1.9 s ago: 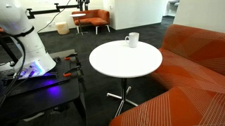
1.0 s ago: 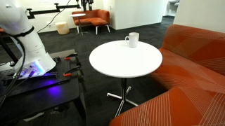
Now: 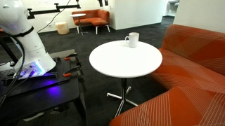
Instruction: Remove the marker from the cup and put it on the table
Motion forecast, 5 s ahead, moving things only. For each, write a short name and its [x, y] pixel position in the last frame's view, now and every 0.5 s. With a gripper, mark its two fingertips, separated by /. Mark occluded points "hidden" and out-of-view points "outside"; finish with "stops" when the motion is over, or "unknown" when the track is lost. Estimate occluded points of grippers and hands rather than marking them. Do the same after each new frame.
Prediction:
gripper: [107, 5]/[102, 6] [114, 5]/[109, 6] [123, 10]/[118, 10] [127, 16]/[122, 16] [128, 19]/[123, 18] [128, 20]/[123, 19] [131, 21]/[126, 20] [133, 25]/[128, 23] [133, 29]/[128, 27] [133, 30]/[129, 28] [133, 32]/[130, 30]

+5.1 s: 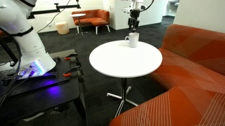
gripper: [133, 32]/[130, 31] [134, 33]/[131, 31] [135, 34]/[132, 32] [136, 34]/[132, 33] [136, 35]/[133, 33] [136, 35]/[133, 34] [135, 36]/[132, 34] stops

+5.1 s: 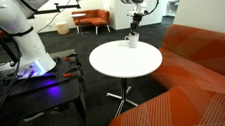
orange marker: [133, 41] [133, 37] [133, 31] [131, 24] [128, 20] [125, 25] [120, 33] [121, 36] [122, 38] [124, 40] [121, 50]
gripper: [133, 36]/[132, 35] [133, 32]/[133, 31] [132, 26]/[131, 25] [130, 18]/[130, 18] [128, 14]/[127, 14] [123, 17]/[122, 17] [118, 26]/[118, 26] [116, 33]/[116, 33] [119, 33]/[118, 34] [120, 35]/[120, 35] [119, 36]/[120, 36]

